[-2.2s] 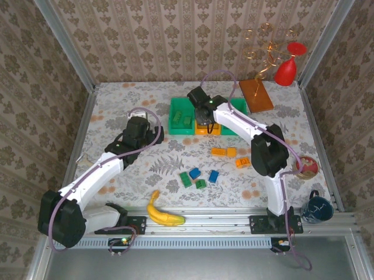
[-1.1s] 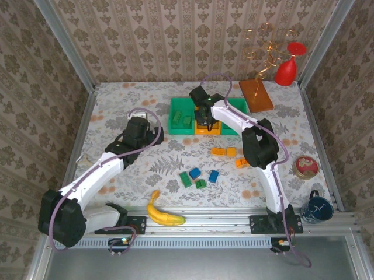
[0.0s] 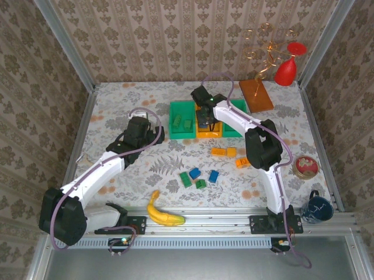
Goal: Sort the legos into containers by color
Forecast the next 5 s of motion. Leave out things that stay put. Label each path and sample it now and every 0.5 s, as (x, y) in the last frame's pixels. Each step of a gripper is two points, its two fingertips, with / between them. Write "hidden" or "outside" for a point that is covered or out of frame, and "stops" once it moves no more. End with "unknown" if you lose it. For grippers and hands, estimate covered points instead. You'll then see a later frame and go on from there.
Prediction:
robot's right gripper: (205, 120)/(211, 119) (204, 118)/(214, 116) (212, 118)/(225, 117) (231, 147)/(250, 149) (236, 157)/(258, 162) (234, 159)/(255, 165) (235, 159)/(254, 166) (239, 164)/(259, 171) (240, 168)/(259, 175) (241, 166)/(256, 172) (241, 164)/(248, 167)

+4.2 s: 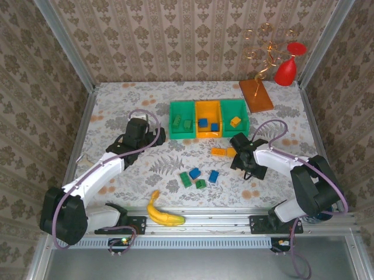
robot's left gripper: (140, 134)/(160, 132) (140, 134)/(160, 132) (138, 133)/(159, 131) (135, 134)/(155, 131) (130, 135)/(151, 130) (131, 136)/(151, 131) (142, 146)/(162, 145) (160, 164)/(181, 169) (169, 172)/(188, 181) stops
robot's right gripper: (239, 168)/(258, 174) (241, 164)/(252, 169) (241, 162)/(248, 164) (238, 134)/(245, 136) (229, 116)/(236, 116) (230, 115)/(239, 115) (229, 115)/(241, 116) (228, 122)/(249, 125) (232, 132)/(253, 136) stops

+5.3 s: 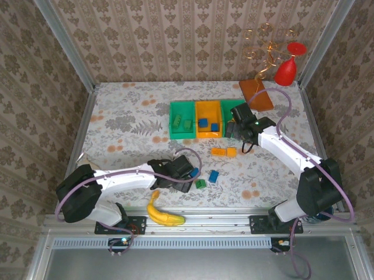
robot's left gripper: (167, 174)/(186, 182) (173, 171)/(192, 179) (173, 174)/(188, 181) (173, 173)/(187, 180) (175, 176)/(185, 180) (176, 177)/(181, 179) (175, 173)/(180, 175) (173, 157)/(178, 159) (177, 134)/(182, 136) (181, 118)/(186, 119) (180, 114)/(185, 116)
robot's right gripper: (232, 132)/(253, 137) (232, 132)/(253, 137) (232, 132)/(253, 137) (232, 133)/(253, 137) (232, 133)/(253, 137) (232, 133)/(253, 137) (232, 132)/(253, 137) (230, 133)/(251, 137) (228, 136)/(250, 141) (226, 137)/(248, 142) (223, 140)/(245, 144)

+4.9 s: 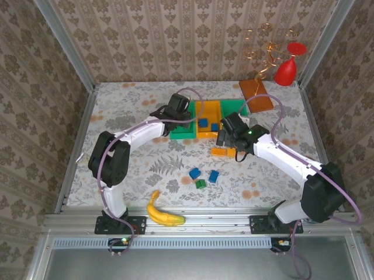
robot's left gripper: (180, 114)/(186, 116) (177, 112)/(187, 115) (172, 104)/(186, 107) (156, 113)/(177, 116) (137, 124)/(160, 124) (132, 131)/(154, 129) stops
robot's right gripper: (223, 139)/(245, 143) (223, 142)/(245, 146) (222, 144)/(244, 147) (220, 148)/(241, 151) (218, 151)/(240, 154) (212, 156)/(233, 159) (209, 161)/(230, 163) (206, 164)/(227, 166) (208, 169)/(226, 172) (208, 175)/(222, 177) (211, 179)/(219, 180)

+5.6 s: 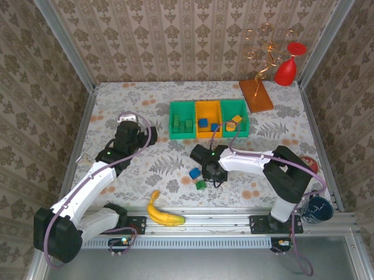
robot's right gripper: (211, 178)/(217, 179) (209, 168)/(216, 169) (213, 152)/(219, 152) (211, 131)/(217, 131) (208, 121)/(214, 121) (206, 120)/(217, 119) (209, 124)/(223, 124) (204, 149)/(218, 147) (192, 171)/(207, 167) (190, 176)/(206, 172) (188, 178)/(203, 174)

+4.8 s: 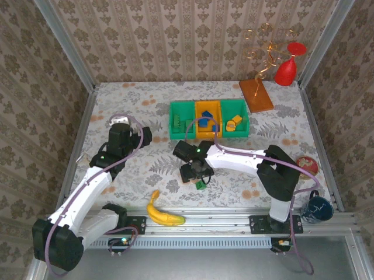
robot's left gripper: (124, 135)/(145, 130) (124, 136)/(145, 130) (124, 136)/(145, 131) (124, 136)/(145, 131) (124, 136)/(145, 131) (125, 136)/(146, 131) (133, 138)/(153, 136) (152, 143)/(172, 148) (163, 149)/(182, 158) (168, 154)/(186, 167) (183, 162)/(195, 178)
robot's right gripper: (188, 178)/(204, 173) (189, 177)/(203, 174) (190, 176)/(201, 174) (191, 175)/(200, 173) (196, 170)/(206, 169) (203, 156)/(213, 155) (208, 120)/(217, 120) (203, 114)/(212, 114) (200, 112)/(209, 112) (203, 111)/(216, 111) (209, 113)/(224, 113)

